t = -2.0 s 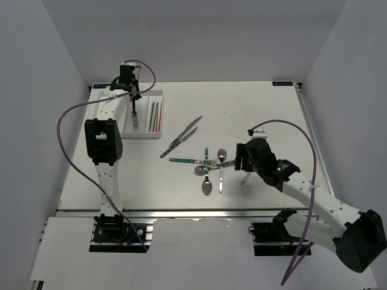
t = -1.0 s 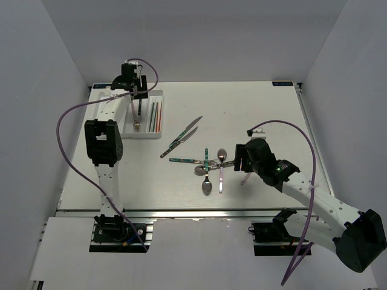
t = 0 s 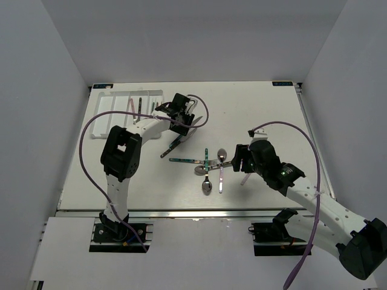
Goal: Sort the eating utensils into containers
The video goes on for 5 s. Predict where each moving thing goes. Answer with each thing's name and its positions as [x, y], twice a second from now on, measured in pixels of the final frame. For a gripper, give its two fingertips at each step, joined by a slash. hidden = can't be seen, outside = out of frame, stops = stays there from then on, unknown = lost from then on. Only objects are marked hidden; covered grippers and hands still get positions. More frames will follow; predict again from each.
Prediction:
green-handled knife: [186, 131] [186, 131] [186, 131] [186, 130] [186, 130] [186, 130] [186, 128] [176, 120] [124, 97] [113, 104] [116, 114]
robot's left gripper: [177, 130]/[185, 134] [178, 132]/[184, 135] [176, 130]/[183, 133] [178, 128]/[183, 131] [179, 126]/[185, 129] [180, 130]/[187, 131] [184, 130]/[186, 130] [181, 120]/[182, 120] [121, 96]/[122, 96] [115, 103]/[117, 103] [112, 109]/[121, 108]

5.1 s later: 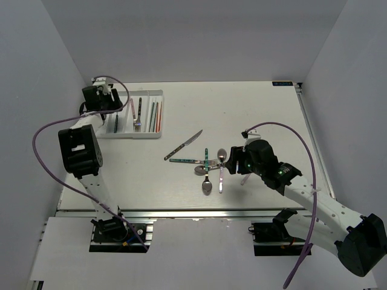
dark-handled knife: [183, 144] [183, 144] [183, 144] [183, 144] [176, 135] [131, 97] [122, 105] [118, 113] stops
robot's left gripper: [109, 105]/[122, 104] [162, 98]/[180, 103] [175, 140]/[184, 146] [179, 147]/[181, 149] [179, 137]/[180, 138] [123, 91]/[124, 91] [117, 109]/[118, 109] [116, 114]/[118, 114] [102, 91]/[121, 89] [172, 110]/[187, 119] [161, 135]/[180, 141]

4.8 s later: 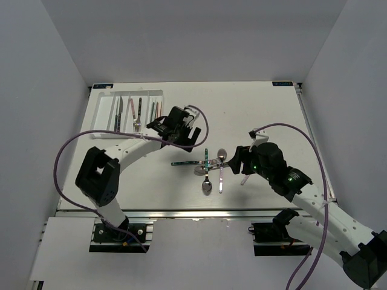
green-handled fork: [195, 163] [195, 163] [195, 163] [195, 161] [193, 151] [182, 129] [158, 107] [139, 105] [140, 110] stops
robot's left gripper: [175, 137]/[191, 146] [159, 132]/[179, 138] [182, 153]/[191, 164] [184, 161]/[189, 168] [185, 157]/[186, 158] [183, 140]/[184, 142] [147, 106]/[149, 107] [134, 112]/[136, 112] [130, 112]/[141, 112] [138, 92]/[158, 92] [188, 134]/[206, 141]
robot's right gripper: [229, 162]/[242, 160] [227, 164]/[244, 161] [226, 163]/[243, 160] [226, 162]/[243, 159] [226, 163]/[243, 160] [226, 163]/[243, 160] [226, 163]/[242, 160] [225, 165]/[241, 162] [225, 165]/[241, 162] [226, 165]/[242, 162] [235, 160]/[253, 160]

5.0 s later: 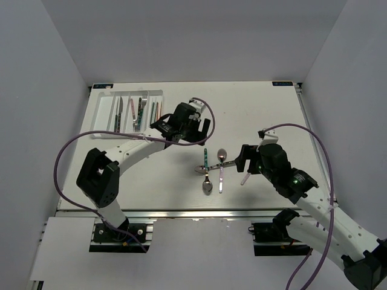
pink-handled knife: [255, 165] [255, 165] [255, 165] [255, 161] [226, 153] [201, 146] [172, 126] [133, 112] [119, 112] [122, 114] [123, 115]
robot's left gripper: [188, 132]/[205, 139] [155, 137]/[176, 137] [133, 149]/[154, 149] [139, 151]/[160, 151] [191, 142]/[205, 139] [199, 140]/[204, 138] [189, 130]/[189, 130] [118, 93]/[118, 93] [119, 107]/[119, 107] [112, 108]/[124, 108] [95, 93]/[116, 84]
robot's right gripper: [236, 160]/[254, 159] [242, 162]/[258, 164] [248, 173]/[258, 175] [252, 171]/[254, 172] [221, 159]/[222, 159] [204, 157]/[205, 157] [199, 156]/[214, 152] [216, 156]/[233, 154] [218, 164]/[235, 161] [217, 165]/[234, 162] [217, 156]/[235, 152]

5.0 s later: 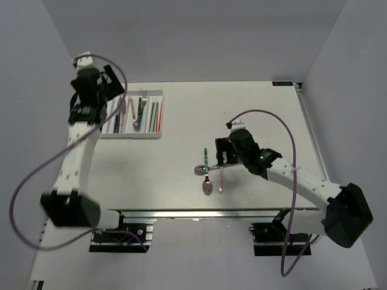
green-handled spoon: [207, 172] [207, 172] [207, 171] [208, 170] [206, 169] [195, 169] [184, 170] hidden hidden hidden hidden
robot's left gripper: [95, 93]/[116, 84] [112, 152]/[131, 145] [115, 149]/[134, 143] [115, 149]/[134, 143] [135, 142]/[150, 136] [174, 142]/[184, 137] [182, 140]/[183, 139] [129, 89]/[131, 88] [88, 82]/[89, 82] [77, 76]/[78, 76] [88, 90]/[89, 90]
robot's right gripper: [217, 156]/[235, 152] [209, 161]/[219, 156] [202, 156]/[210, 155] [205, 160]/[209, 160] [203, 154]/[205, 154] [183, 152]/[184, 151] [176, 154]/[179, 153] [210, 141]/[227, 141] [215, 162]/[231, 158] [213, 166]/[228, 161] [211, 169]/[226, 164]

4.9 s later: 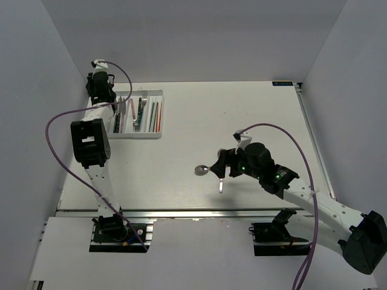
dark-handled spoon: [218, 166] [218, 166] [218, 166] [218, 166] [218, 166] [219, 166] [218, 163] [206, 151] [191, 152] [190, 154] [151, 104]
robot's left gripper: [86, 86]/[87, 86] [85, 93]/[90, 93] [87, 94]/[97, 93] [88, 76]/[105, 66] [132, 126]/[149, 118] [123, 143]/[142, 138] [123, 143]/[141, 138] [154, 139]/[164, 134] [177, 135]/[185, 133] [181, 134]/[181, 134] [139, 80]/[139, 80]
robot's right gripper: [211, 168]/[226, 163] [210, 169]/[226, 165] [209, 170]/[224, 166] [212, 158]/[229, 154] [214, 167]/[224, 156] [212, 170]/[215, 163] [215, 165]/[216, 163] [199, 147]/[201, 146] [185, 147]/[187, 146] [183, 152]/[185, 150] [213, 146]/[230, 141]

